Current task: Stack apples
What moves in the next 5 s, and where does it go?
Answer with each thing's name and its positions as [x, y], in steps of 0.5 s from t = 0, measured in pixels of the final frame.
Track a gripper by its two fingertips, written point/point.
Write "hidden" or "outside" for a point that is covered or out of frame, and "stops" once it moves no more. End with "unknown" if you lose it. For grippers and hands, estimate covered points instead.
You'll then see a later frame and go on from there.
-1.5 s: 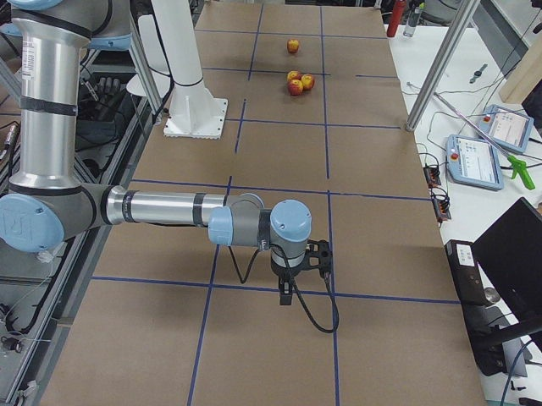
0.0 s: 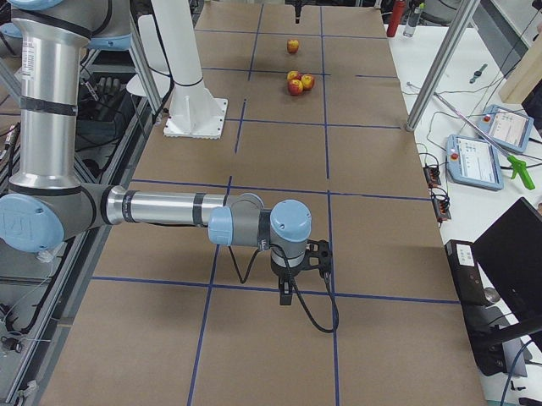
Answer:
red-yellow apple: [293, 46] [293, 46] [293, 46] [293, 46] [293, 46] [292, 46] [295, 44] [297, 50] [297, 61] [297, 70] [297, 70]
right gripper: [297, 24]/[297, 19] [297, 31]/[297, 26] [297, 39]/[297, 34] [297, 47]/[297, 41] [296, 49]/[296, 43] [294, 49]/[294, 44] [297, 47]/[297, 42] [299, 54]/[299, 48] [300, 65]/[300, 58] [301, 74]/[301, 67] [300, 75]/[300, 68]

